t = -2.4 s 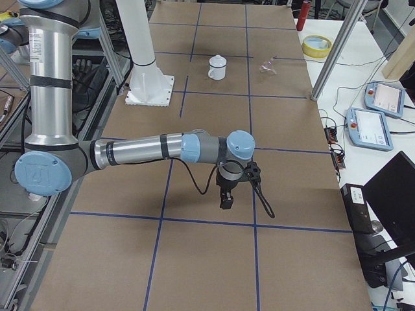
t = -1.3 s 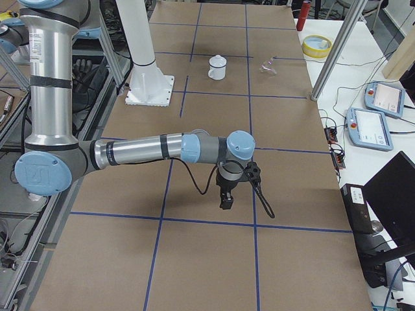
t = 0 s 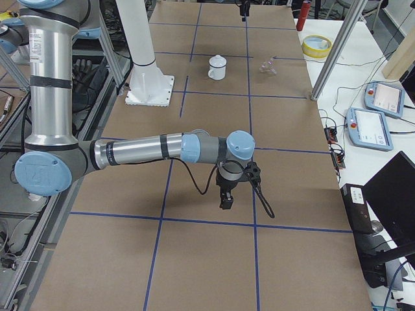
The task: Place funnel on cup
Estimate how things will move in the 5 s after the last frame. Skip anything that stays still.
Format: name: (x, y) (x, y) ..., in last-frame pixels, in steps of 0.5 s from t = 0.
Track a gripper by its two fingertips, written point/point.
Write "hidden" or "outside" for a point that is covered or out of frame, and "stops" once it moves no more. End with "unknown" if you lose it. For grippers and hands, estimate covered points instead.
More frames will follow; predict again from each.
white cup lid: (218, 60) (218, 60) (218, 60) (218, 60) (218, 60) (218, 60) (218, 60) (218, 60) (218, 52) (218, 44) (217, 41)
robot's left gripper: (244, 24)/(240, 29) (238, 35)/(236, 41) (227, 49)/(228, 55) (218, 52)/(218, 59) (217, 55)/(217, 61) (217, 56)/(217, 62) (218, 57)/(218, 62) (218, 58)/(218, 61) (221, 53)/(221, 55) (220, 35)/(220, 38) (215, 40)/(214, 43)

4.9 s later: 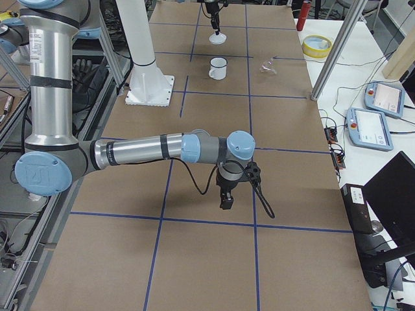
white cup lid: (218, 38) (215, 49) (213, 56) stops
robot's left gripper: (216, 37)/(215, 39) (213, 49)/(212, 51) (213, 54)/(213, 56) (213, 55)/(213, 58) (214, 54)/(213, 58) (226, 39)/(227, 43) (243, 41)/(250, 39) (258, 56)/(268, 52) (265, 63)/(273, 59) (268, 63)/(273, 61) (269, 62)/(273, 61)

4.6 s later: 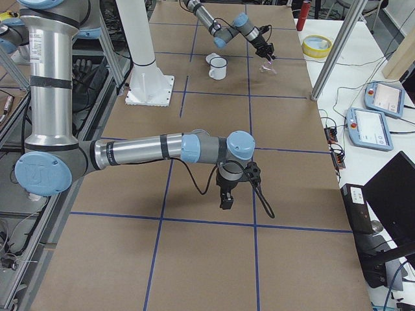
clear funnel: (268, 67) (269, 64) (270, 62) (272, 60) (256, 52) (238, 43) (226, 42) (221, 50) (219, 59) stops
robot's left gripper: (269, 63)/(273, 61) (270, 62)/(273, 61) (272, 61)/(272, 61) (272, 54)/(272, 54) (258, 47)/(258, 47) (240, 38)/(240, 38) (230, 45)/(231, 45) (224, 55)/(224, 56) (221, 64)/(222, 64) stops

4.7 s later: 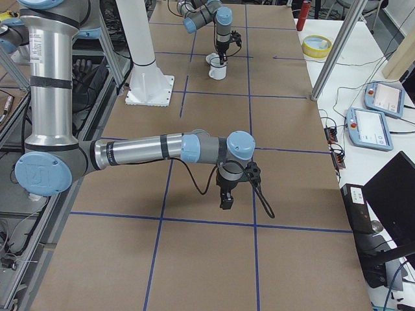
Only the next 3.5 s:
robot's left gripper: (220, 66)/(220, 67) (219, 63)/(221, 68) (228, 47)/(228, 56) (239, 26)/(235, 32) (236, 6)/(232, 11) outside/(227, 4) stops

